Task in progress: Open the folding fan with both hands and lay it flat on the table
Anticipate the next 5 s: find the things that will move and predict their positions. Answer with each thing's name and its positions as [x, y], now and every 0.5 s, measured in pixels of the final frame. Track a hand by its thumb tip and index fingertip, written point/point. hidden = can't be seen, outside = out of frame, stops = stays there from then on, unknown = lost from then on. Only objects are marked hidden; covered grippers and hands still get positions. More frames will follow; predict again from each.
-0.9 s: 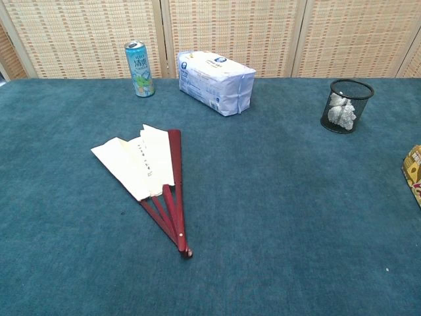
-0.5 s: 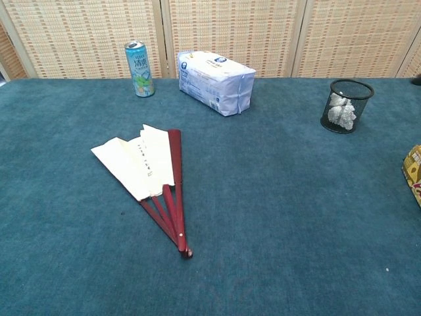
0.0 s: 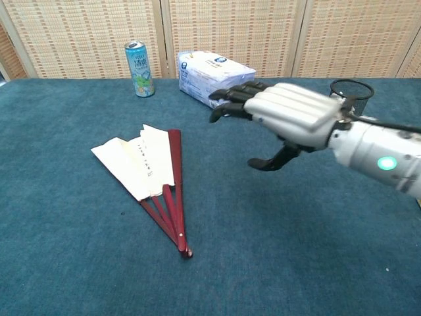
white paper folding fan with dark red ribs: [149, 176] [149, 176] [149, 176] [142, 175] [137, 154] [112, 89] [97, 82] [87, 87] [83, 89] [79, 94] [101, 90]
right robot hand: [249, 163]/[212, 120] [212, 183]/[180, 152] [186, 193]/[160, 171] [173, 190]/[162, 178] [159, 160]/[153, 150] [134, 94]/[131, 84] [110, 75]/[109, 66] [90, 73]/[91, 65] [88, 79]/[90, 70] [92, 84]/[94, 75] [127, 75]/[126, 67]
left robot hand: outside outside outside outside outside outside outside [26, 138]/[45, 135] [55, 127]/[52, 124] [54, 116]/[39, 112] [25, 98]/[15, 89]

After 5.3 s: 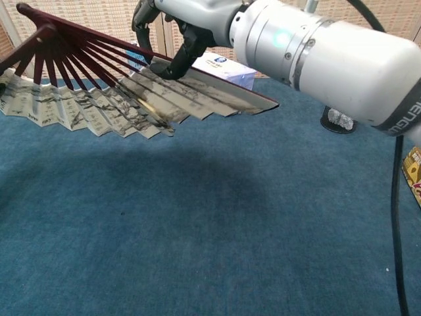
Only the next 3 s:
white paper folding fan with dark red ribs: [118, 86] [137, 93] [152, 126] [174, 161] [192, 181] [196, 183] [196, 183]
right robot hand: [152, 67]/[149, 61] [182, 83]/[180, 77] [208, 122]/[205, 115] [243, 172]/[211, 142] [286, 207]/[221, 152] [312, 211]/[239, 155] outside
left robot hand: [4, 86]/[0, 74] [4, 98]/[10, 78] [16, 135]/[25, 104] [19, 180]/[37, 139] [9, 201]/[30, 156] [0, 194]/[18, 151] outside

